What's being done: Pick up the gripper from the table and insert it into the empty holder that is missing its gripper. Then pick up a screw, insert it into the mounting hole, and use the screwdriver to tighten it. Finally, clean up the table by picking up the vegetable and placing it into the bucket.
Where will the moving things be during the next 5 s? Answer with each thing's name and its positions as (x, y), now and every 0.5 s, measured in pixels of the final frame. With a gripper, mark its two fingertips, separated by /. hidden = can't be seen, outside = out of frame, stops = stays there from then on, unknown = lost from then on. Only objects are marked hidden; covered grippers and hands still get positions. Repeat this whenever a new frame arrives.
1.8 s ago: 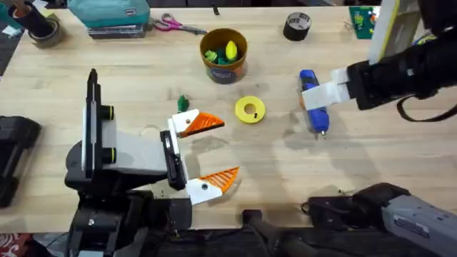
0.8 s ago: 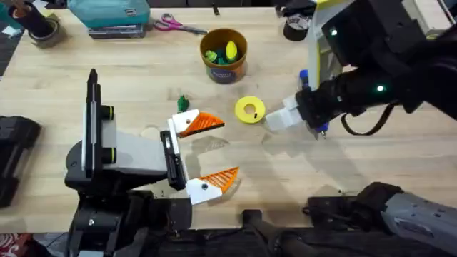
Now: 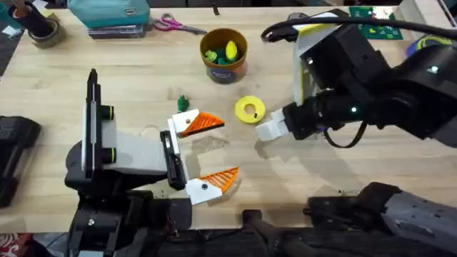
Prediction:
right gripper: (260, 132)/(267, 121) (256, 129)/(262, 119) (252, 128)/(258, 116) (251, 124)/(257, 114) (250, 121)/(256, 112) (251, 121)/(257, 112) (251, 121)/(257, 112) (253, 118)/(256, 114) stops

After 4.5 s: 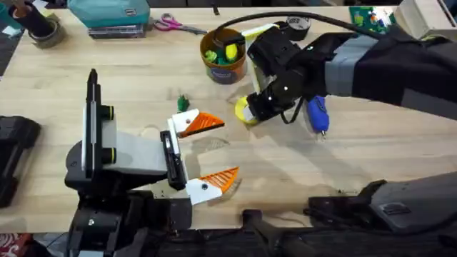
right gripper: (253, 118)/(256, 114) (254, 117)/(256, 114) (254, 113)/(256, 110) (252, 103)/(254, 100) (270, 78)/(272, 75) (277, 65)/(279, 62) (278, 66)/(280, 63) (243, 81)/(245, 78) (226, 90)/(229, 87) (210, 99)/(212, 96) (198, 104)/(200, 101)

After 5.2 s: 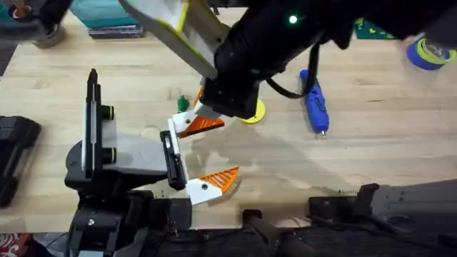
right gripper: (194, 106)/(196, 103) (188, 106)/(189, 104) (187, 112)/(189, 109) (186, 116)/(189, 113) (186, 117)/(189, 114) (186, 119)/(189, 116) stops

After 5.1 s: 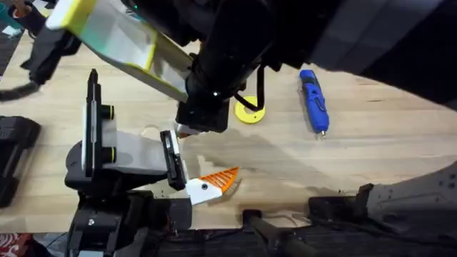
right gripper: (187, 122)/(189, 119) (187, 121)/(189, 119) (187, 122)/(189, 119) (187, 122)/(189, 119) (185, 132)/(191, 111) (182, 137)/(194, 96) (188, 119)/(206, 74) (209, 114)/(227, 68) (241, 128)/(254, 85) (258, 129)/(271, 91) (258, 130)/(271, 91)

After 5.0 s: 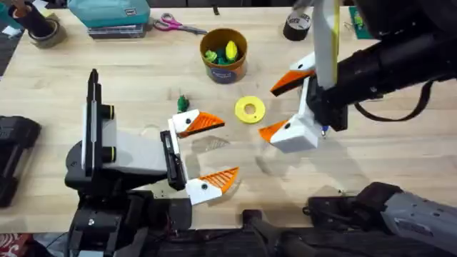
small black screw: (188, 121) (193, 142) stops
blue electric screwdriver: (314, 102) (314, 102) (314, 102) (314, 102) (314, 102) (314, 102) (315, 102) (315, 103) (316, 103) (336, 58) (347, 19)
left gripper: (224, 124)/(239, 167) (231, 142)/(231, 144) stops
right gripper: (258, 130)/(271, 91) (258, 124)/(273, 87) (288, 104)/(311, 82) (319, 84)/(349, 76) (310, 86)/(343, 80) (297, 92)/(330, 86) (296, 95)/(324, 91) (300, 97)/(322, 93) (303, 99)/(319, 95) outside outside

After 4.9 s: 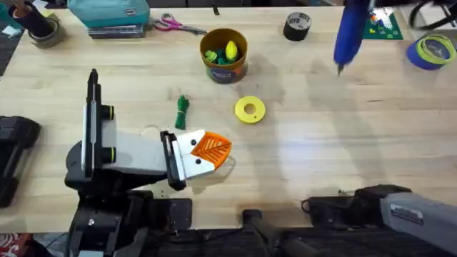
blue electric screwdriver: (353, 21) (323, 10) (285, 1) (236, 4) (202, 8) (185, 16) (169, 27) (160, 37) (156, 46) (155, 52) (156, 59)
right gripper: outside outside outside outside outside outside (129, 0)/(146, 0) (112, 3)/(135, 0) (106, 18)/(132, 2) (120, 43)/(142, 8) (135, 67)/(153, 25)

